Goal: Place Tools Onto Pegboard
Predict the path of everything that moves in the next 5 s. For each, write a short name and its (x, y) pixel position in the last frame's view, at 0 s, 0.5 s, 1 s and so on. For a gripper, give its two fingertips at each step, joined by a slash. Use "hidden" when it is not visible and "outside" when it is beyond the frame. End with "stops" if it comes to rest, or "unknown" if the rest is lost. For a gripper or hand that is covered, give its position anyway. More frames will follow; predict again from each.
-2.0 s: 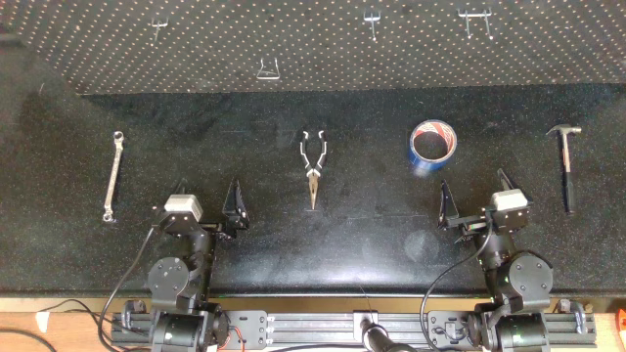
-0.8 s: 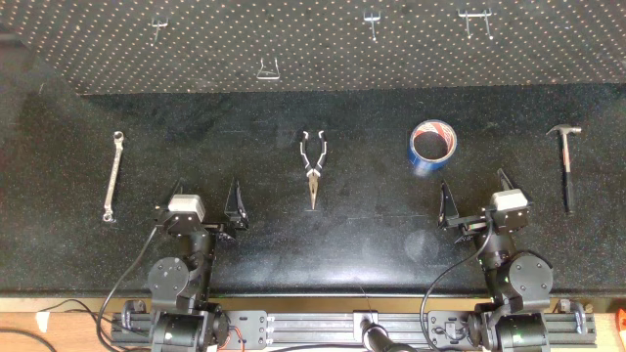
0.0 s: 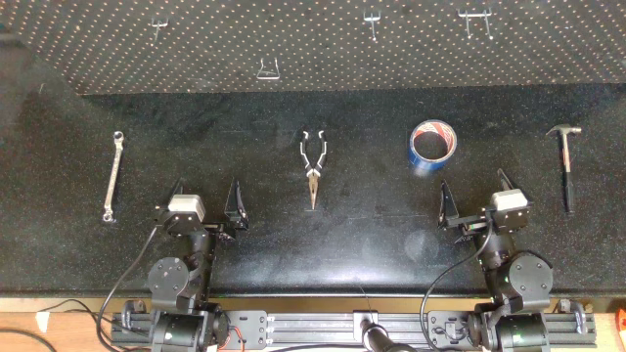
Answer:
silver ring wrench: (113, 177) (113, 177) (113, 177) (113, 177) (113, 177) (113, 177) (113, 177) (113, 177) (113, 177) (114, 176) (124, 159)
robot's left gripper: (182, 181)/(231, 180) (182, 181)/(231, 180) (182, 181)/(231, 180) (182, 181)/(231, 180) (182, 181)/(231, 180) (182, 181)/(231, 180) (151, 183)/(204, 185) (71, 212)/(121, 207) (86, 197)/(130, 198) (112, 188)/(117, 188) (75, 152)/(78, 152)

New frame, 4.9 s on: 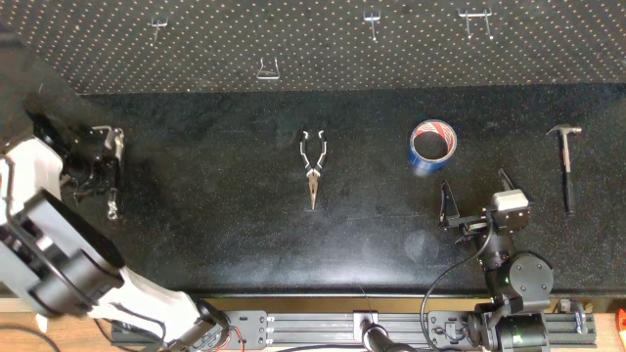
silver ring wrench: (115, 174) (159, 97) (156, 92) (158, 87) (167, 78) (173, 62) (176, 56) stops
robot's left gripper: (113, 184)/(115, 184) (157, 114)/(159, 114) (156, 113)/(158, 113) (158, 107)/(160, 107) (150, 96)/(179, 95) (207, 139)/(258, 138) (293, 157)/(340, 155) (289, 148)/(332, 144) (285, 147)/(328, 144) (286, 146)/(329, 144) (290, 148)/(333, 147)

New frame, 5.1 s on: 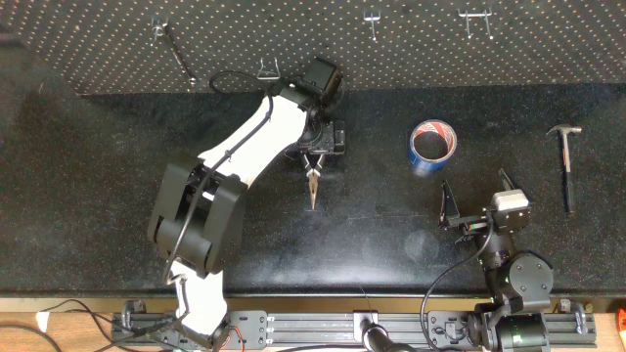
needle-nose pliers: (313, 166) (313, 166) (312, 166) (298, 157) (279, 145) (262, 123) (249, 61) (260, 65) (250, 62) (252, 57) (264, 65)
robot's left gripper: (290, 148)/(333, 147) (296, 152)/(324, 150) (297, 153)/(323, 151) (298, 153)/(321, 151) (297, 154)/(321, 153) (242, 93)/(272, 92) (226, 39)/(258, 35) (240, 51)/(269, 47) (231, 43)/(261, 38) (233, 39)/(263, 34) (247, 57)/(275, 55)

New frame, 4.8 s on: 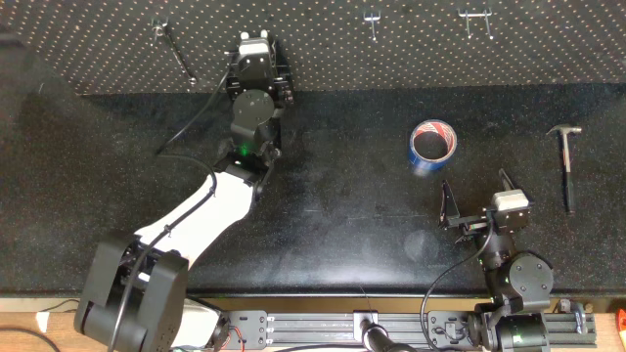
blue tape roll: (431, 146) (431, 146) (431, 146) (431, 146) (431, 146) (431, 146) (431, 146) (431, 146) (431, 146) (435, 149) (406, 91)
robot's left gripper: (245, 49)/(273, 46) (248, 60)/(274, 58) (245, 70)/(293, 69) (209, 128)/(257, 128) (165, 176)/(214, 168) (172, 183)/(221, 178) (177, 182)/(227, 179) stops
robot's right gripper: (445, 176)/(497, 168) (445, 176)/(497, 168) (445, 176)/(497, 168) (445, 176)/(497, 168) (445, 176)/(497, 168) (445, 176)/(497, 168) (445, 176)/(497, 168) (453, 154)/(501, 159) (401, 142)/(447, 144) (407, 148)/(429, 147) (373, 77)/(375, 77)

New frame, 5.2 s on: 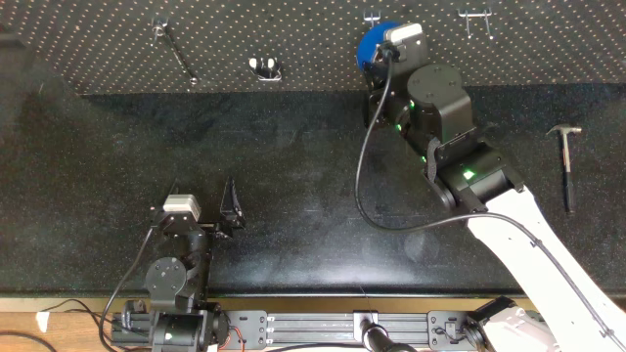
blue tape roll: (384, 52) (379, 46) (374, 40) stops
claw hammer: (566, 166) (566, 166) (566, 166) hidden (566, 166) (566, 166) (559, 146) (523, 52) (481, 53) (478, 49) (475, 45)
robot's right gripper: (366, 58)/(368, 57) (348, 39)/(350, 39) (350, 70)/(360, 67) (524, 152)/(572, 162) (547, 182)/(587, 187) (550, 189)/(589, 191) (558, 171)/(560, 171) (511, 66)/(513, 66) (476, 75)/(478, 75) (450, 91)/(491, 90) (453, 141)/(500, 137)

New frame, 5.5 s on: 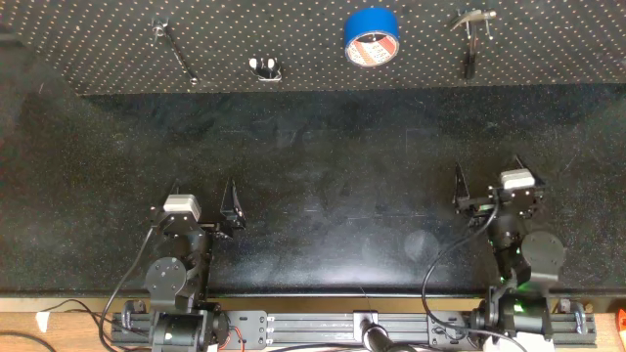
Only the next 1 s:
robot's right gripper: (459, 161)/(511, 154) (462, 169)/(514, 166) (461, 171)/(513, 169)

